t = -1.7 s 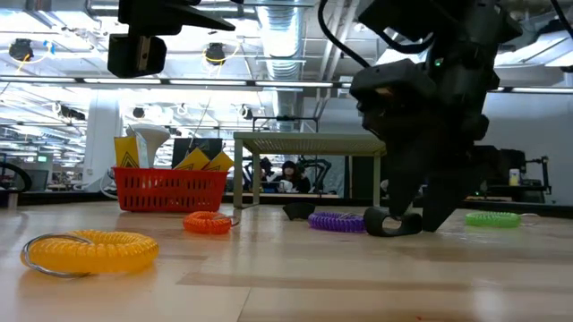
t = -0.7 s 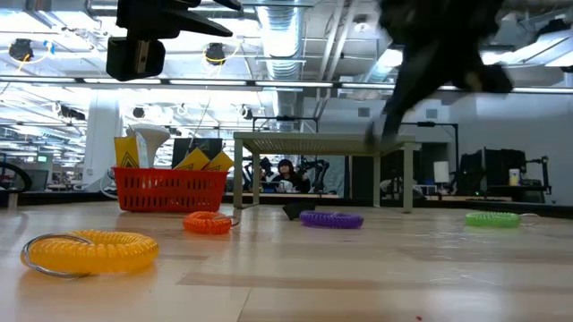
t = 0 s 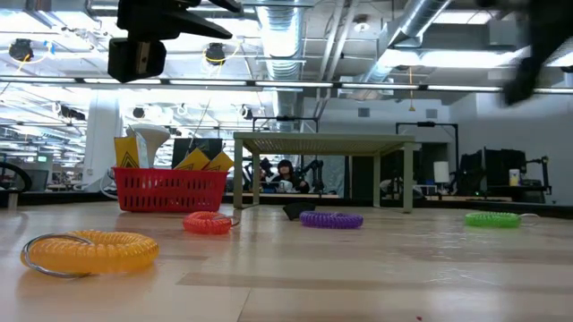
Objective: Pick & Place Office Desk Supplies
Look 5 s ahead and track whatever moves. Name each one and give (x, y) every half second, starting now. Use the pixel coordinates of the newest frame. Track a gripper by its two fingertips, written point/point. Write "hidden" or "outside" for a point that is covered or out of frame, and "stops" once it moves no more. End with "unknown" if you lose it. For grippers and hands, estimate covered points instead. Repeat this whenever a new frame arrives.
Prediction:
black strap loop: (299, 211) (299, 211) (299, 211) (299, 211) (299, 211) (299, 211) (299, 211) (299, 211) (299, 211) (299, 211) (299, 189)
robot's right gripper: (533, 70)/(533, 70) outside outside outside outside outside (439, 21)/(462, 57) (313, 78)/(330, 98) (294, 181)/(314, 191) (296, 197)/(313, 203) (310, 220)/(313, 220)

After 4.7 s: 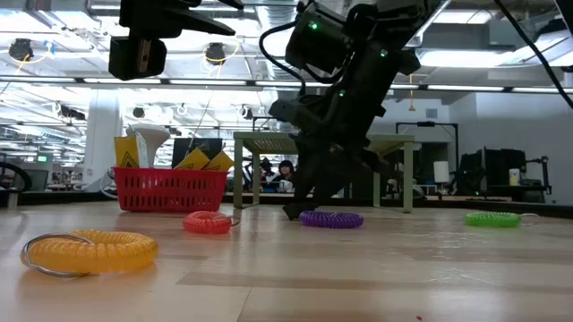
black strap loop: (299, 211) (299, 174) (300, 137) (432, 75) hidden hidden hidden hidden hidden hidden hidden
purple coil keychain: (331, 219) (336, 220) (342, 221) stops
robot's left gripper: (234, 32)/(241, 9) (234, 31)/(241, 8) (234, 32)/(240, 10) (232, 35)/(239, 13) (235, 37)/(241, 16) (240, 42)/(246, 21) (240, 39)/(246, 18) (240, 39)/(246, 18) (81, 51)/(80, 23) outside outside
robot's right gripper: (298, 200)/(312, 206) (310, 209)/(311, 209) (296, 117)/(296, 117) (427, 93)/(427, 93) outside outside outside outside outside outside outside/(558, 33)

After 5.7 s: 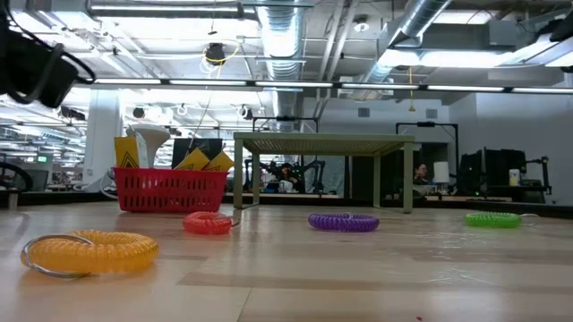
robot's right gripper: outside/(562, 36) outside/(562, 39) (544, 0)/(562, 39) (541, 1)/(559, 39) outside/(549, 36) outside outside outside outside outside outside

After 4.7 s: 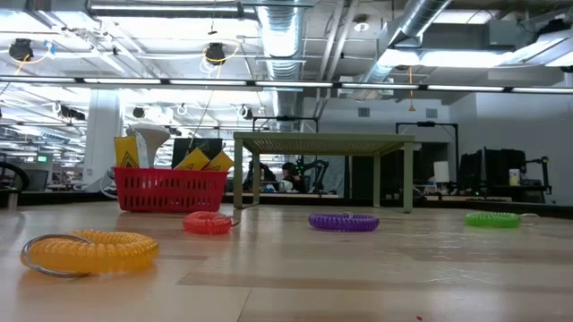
orange coil keychain: (90, 252) (90, 252) (90, 252) (90, 252) (90, 252) (90, 252) (90, 252) (90, 252) (90, 252) (95, 251) (109, 245)
robot's left gripper: outside outside (81, 35)/outside (13, 48)/outside (49, 72)/(47, 34) (56, 71)/(56, 35) (65, 67)/(66, 32) (75, 68)/(78, 34) (106, 34)/outside (122, 131)/(78, 93) (117, 256)/(86, 257)

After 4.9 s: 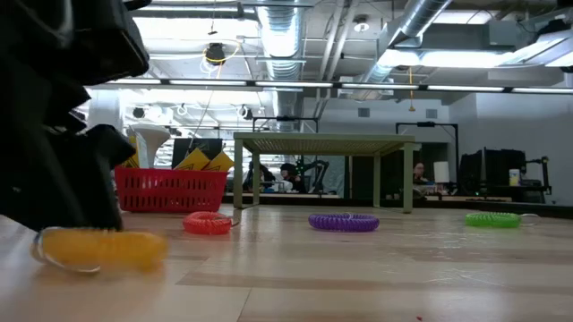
orange coil keychain: (99, 250) (149, 229) (283, 141) hidden hidden hidden hidden hidden hidden hidden hidden
robot's left gripper: (114, 247)/(77, 246) (129, 264)/(126, 264) (257, 163)/(257, 162) (393, 1)/outside outside outside (363, 76)/(372, 60) (289, 139)/(293, 129) (289, 140)/(293, 130) (273, 154)/(276, 147) (209, 196)/(209, 197)

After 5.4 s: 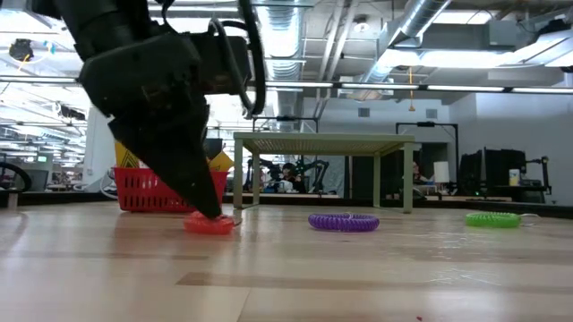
red coil keychain: (209, 224) (199, 224) (204, 224) (279, 117) (355, 9) hidden hidden hidden (349, 205) (343, 211) (338, 216)
robot's left gripper: (214, 218)/(215, 219) (208, 231)/(208, 232) (202, 264)/(203, 268) (271, 158)/(271, 158) outside outside outside outside outside outside (332, 118)/(351, 89)

